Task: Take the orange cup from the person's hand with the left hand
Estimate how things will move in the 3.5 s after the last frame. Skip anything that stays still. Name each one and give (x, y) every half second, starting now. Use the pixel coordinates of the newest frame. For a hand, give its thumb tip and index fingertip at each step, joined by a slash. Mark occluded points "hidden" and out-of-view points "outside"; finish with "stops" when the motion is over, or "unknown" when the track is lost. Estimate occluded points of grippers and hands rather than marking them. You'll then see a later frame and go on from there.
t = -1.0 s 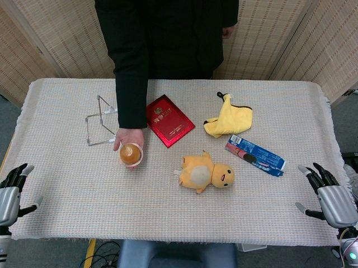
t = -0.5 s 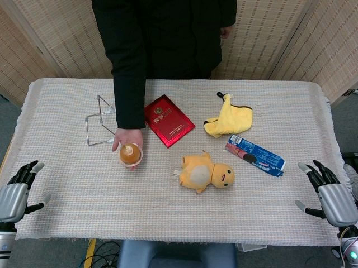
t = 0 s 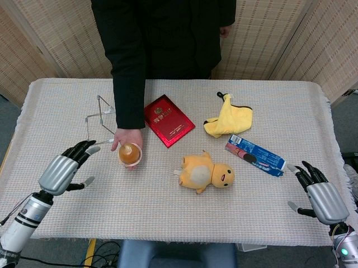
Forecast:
orange jelly cup: (130, 155) (130, 155) (130, 155) (128, 155) (125, 154) (121, 153) (96, 165) (95, 178)
left robot hand: (93, 178)/(100, 148) (118, 169)/(128, 145) (126, 167)/(136, 145) (126, 164)/(137, 146) (128, 163)/(134, 146) (123, 162)/(128, 144) (100, 173)/(103, 155) (99, 185)/(102, 167)
right robot hand: (289, 202)/(288, 165) (292, 204)/(293, 166) (295, 204)/(296, 167) (297, 204)/(300, 166) stops

